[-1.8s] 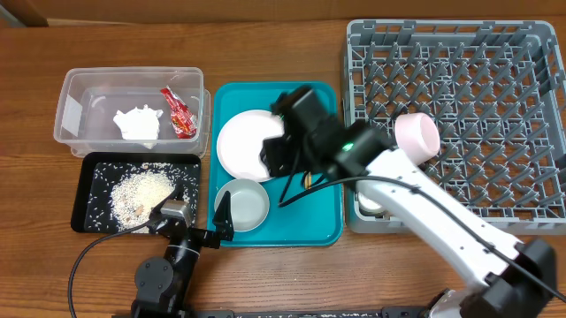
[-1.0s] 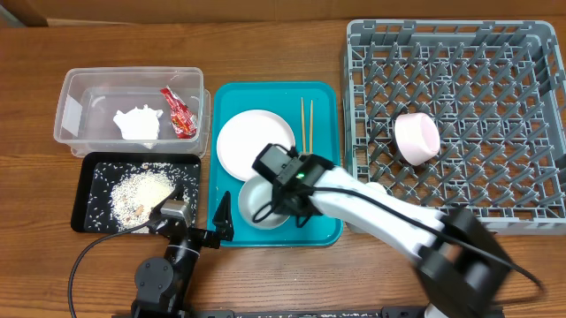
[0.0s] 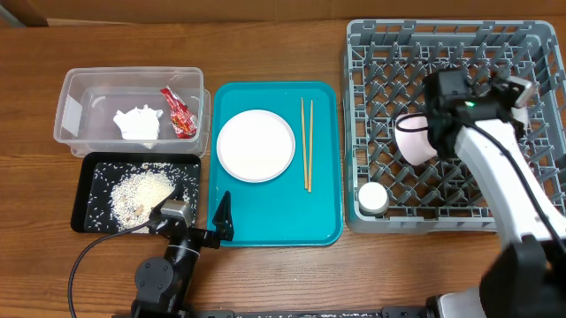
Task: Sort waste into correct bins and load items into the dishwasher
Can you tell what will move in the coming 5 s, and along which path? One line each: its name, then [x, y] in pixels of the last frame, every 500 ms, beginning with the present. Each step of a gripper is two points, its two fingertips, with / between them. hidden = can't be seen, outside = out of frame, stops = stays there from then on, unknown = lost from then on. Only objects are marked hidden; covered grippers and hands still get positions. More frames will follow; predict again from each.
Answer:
grey bowl: [510, 115] [487, 121] [487, 117] [486, 117] [486, 117] [488, 115] [483, 116] [479, 119] [501, 115] [534, 105] [498, 120]
robot's right gripper: [522, 136]/[522, 136] [500, 136]/[501, 136] [498, 137]/[498, 137] [503, 125]/[503, 125] [481, 156]/[494, 157] [438, 126]/[455, 130] [498, 119]/[517, 138] [486, 138]/[494, 148] [523, 140]/[523, 140] [533, 134]/[533, 134] [504, 138]/[504, 138]

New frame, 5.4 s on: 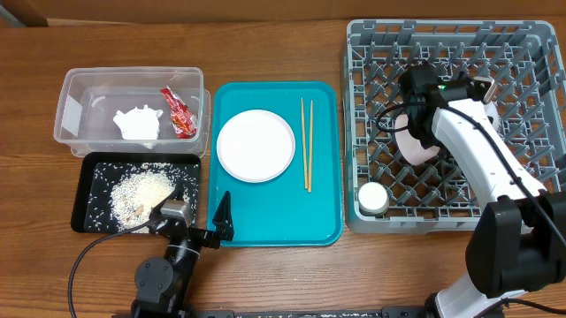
grey bowl: [478, 121] hidden [445, 129] [445, 129] [445, 129] hidden hidden hidden [445, 129] stops
pale pink plate: [256, 146] [256, 146] [256, 146] [256, 146] [254, 161] [327, 113] [428, 38] [414, 54] [400, 73] stops
robot's right gripper: [487, 136]/[488, 137] [469, 154]/[481, 156] [333, 127]/[358, 128] [276, 168]/[296, 171] [285, 180]/[286, 180] [364, 94]/[364, 94] [473, 58]/[473, 58] [442, 65]/[442, 65] [385, 84]/[408, 81] [292, 142]/[308, 140] [299, 158]/[307, 158]

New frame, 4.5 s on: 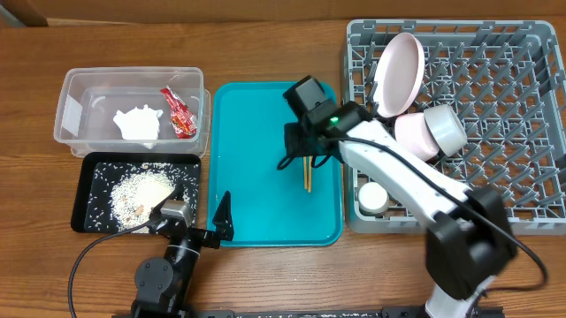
wooden chopstick: [304, 143] [304, 143] [304, 143] [304, 145] [317, 117] [341, 80] [350, 103] [356, 122] stops
wooden chopstick: [310, 146] [310, 146] [310, 146] [315, 146] [325, 146] [330, 147] [330, 147] [330, 147] [330, 147] [330, 147] [310, 154]
robot's right gripper: [291, 145]/[307, 143] [299, 158]/[306, 158] [300, 159]/[309, 158] [303, 159]/[310, 159] [301, 170]/[301, 170] [374, 109]/[374, 109] [340, 134]/[354, 131] [309, 147]/[323, 142] [322, 149]/[333, 145] [322, 159]/[333, 155] [316, 171]/[320, 170]

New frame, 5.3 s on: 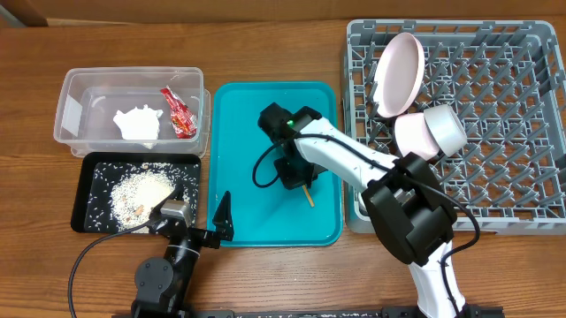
wooden chopstick: [294, 165] [318, 149] [343, 133] [367, 117] stops
robot's right gripper: [303, 181]/[304, 180] [351, 100]/[351, 100] [363, 113]/[380, 111] [330, 119]/[385, 103] [378, 168]/[436, 145] [446, 146]/[513, 138] [414, 179]/[466, 172] [403, 179]/[451, 173] [401, 182]/[447, 176] stops

